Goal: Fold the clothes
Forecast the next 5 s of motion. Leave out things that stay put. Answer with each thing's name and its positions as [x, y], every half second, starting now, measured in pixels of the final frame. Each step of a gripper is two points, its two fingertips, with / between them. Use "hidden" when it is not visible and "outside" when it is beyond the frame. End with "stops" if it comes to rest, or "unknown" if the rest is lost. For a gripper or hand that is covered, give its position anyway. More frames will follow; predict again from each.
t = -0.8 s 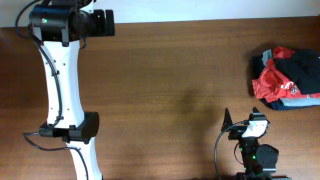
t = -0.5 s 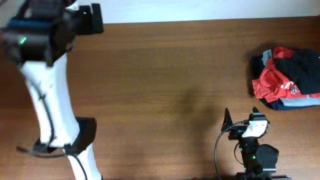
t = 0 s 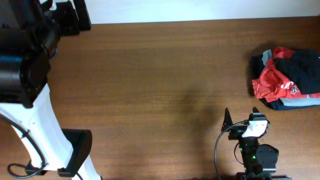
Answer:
robot's left gripper: [41, 6]/[82, 2] outside [70, 44]/[102, 42] [80, 85]/[109, 85] [78, 105]/[107, 105] [78, 110]/[106, 109] [83, 114]/[110, 113] [84, 115]/[111, 114] stops

